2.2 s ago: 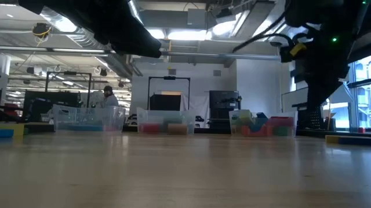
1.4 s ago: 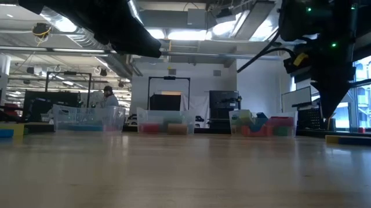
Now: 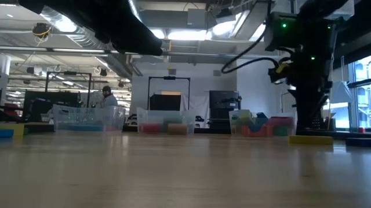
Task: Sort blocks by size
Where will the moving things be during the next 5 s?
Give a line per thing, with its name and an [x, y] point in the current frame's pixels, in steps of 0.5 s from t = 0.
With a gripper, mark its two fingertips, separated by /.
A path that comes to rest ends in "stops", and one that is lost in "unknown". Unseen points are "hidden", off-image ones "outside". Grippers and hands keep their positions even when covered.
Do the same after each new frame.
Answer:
flat yellow block: [311, 140] [305, 140] [300, 140] [279, 126] [256, 86] [245, 66] [245, 56] [234, 53] [173, 64] [122, 79] [103, 93]
robot's left gripper: [162, 51]/[160, 45] [161, 51]/[160, 45] [162, 51]/[160, 45] [163, 50]/[160, 44] [177, 53]/[171, 51] [224, 41]/[219, 48] [239, 39]/[233, 42] [238, 36]/[236, 37] [174, 55]/[172, 55] [123, 69]/[124, 71] [104, 87]/[105, 89]
robot's right gripper: [300, 126]/[307, 125] [318, 145]/[319, 142] [308, 144]/[309, 144] [291, 136]/[291, 137] [261, 80]/[258, 89] [253, 64]/[248, 76] [251, 54]/[245, 67] [251, 43]/[241, 65] [279, 40]/[263, 75] [239, 81]/[241, 96] [236, 109]/[241, 117]

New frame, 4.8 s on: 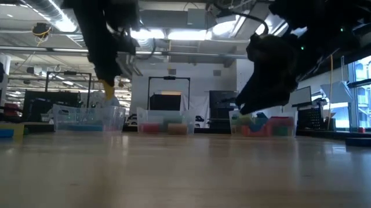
flat yellow block: [108, 86] [101, 104] [101, 119] [102, 124] stops
robot's left gripper: [112, 81]/[112, 83] [104, 96]/[105, 98] [102, 97]/[105, 103] [110, 79]/[114, 82] [106, 66]/[105, 63] [92, 61]/[88, 55] [80, 71]/[72, 66] [50, 95]/[38, 92] [9, 96]/[1, 98] outside outside

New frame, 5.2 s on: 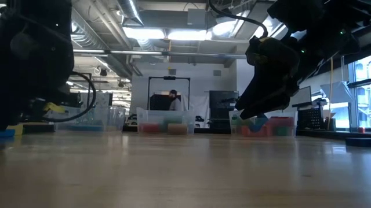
flat blue block: [6, 133] hidden hidden hidden hidden hidden [9, 118] [67, 93] [130, 78] [119, 89] [106, 104]
robot's left gripper: outside [11, 137]/[11, 137] [14, 111]/[14, 111] outside outside outside outside [72, 94]/[65, 94] [139, 75]/[139, 75] [127, 87]/[130, 89] [105, 103]/[108, 105]

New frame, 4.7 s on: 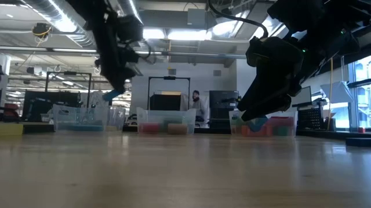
flat blue block: [114, 94] [101, 110] [102, 117] [103, 123] stops
robot's left gripper: [118, 90]/[121, 93] [105, 107]/[108, 109] [102, 107]/[108, 111] [108, 93]/[114, 95] [110, 80]/[112, 80] [108, 55]/[97, 48] [100, 14]/outside outside outside outside outside

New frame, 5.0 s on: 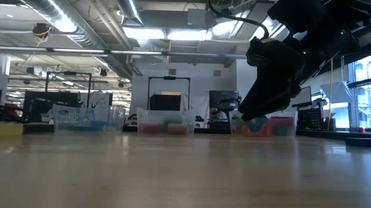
thick blue block: hidden hidden [69, 56] [99, 66] [122, 77] [118, 88] [114, 99] [108, 111] [100, 126] stops
robot's left gripper: outside outside [97, 58]/[94, 58] [123, 71]/[123, 72] [129, 77]/[130, 77] [134, 78]/[135, 78] [123, 94]/[125, 94] [111, 106]/[114, 108] [107, 91]/[111, 92] [68, 85]/[69, 86] [31, 108]/[31, 110]

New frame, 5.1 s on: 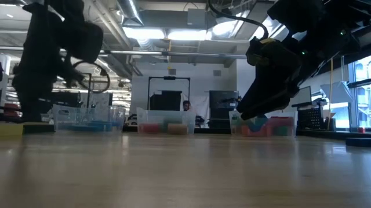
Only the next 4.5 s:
robot's left gripper: [26, 111]/[26, 112] [8, 120]/[8, 120] [11, 112]/[11, 112] [8, 113]/[8, 113] outside [4, 125]/[4, 125] [31, 122]/[31, 122] [44, 97]/[44, 98] [49, 94]/[44, 95] [43, 100]/[37, 102]

